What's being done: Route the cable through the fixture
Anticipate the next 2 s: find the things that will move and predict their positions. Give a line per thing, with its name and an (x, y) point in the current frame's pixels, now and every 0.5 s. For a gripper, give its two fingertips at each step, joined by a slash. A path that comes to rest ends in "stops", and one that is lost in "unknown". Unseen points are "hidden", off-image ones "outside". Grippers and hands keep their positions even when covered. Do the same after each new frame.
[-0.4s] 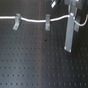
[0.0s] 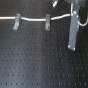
white cable with colored bands: (49, 19) (49, 17) (49, 19) (49, 20) (48, 20)
robot gripper: (73, 18)/(76, 19) (76, 12)/(78, 13) (75, 12)/(78, 13) (73, 15)/(75, 15) (71, 15)/(73, 15)

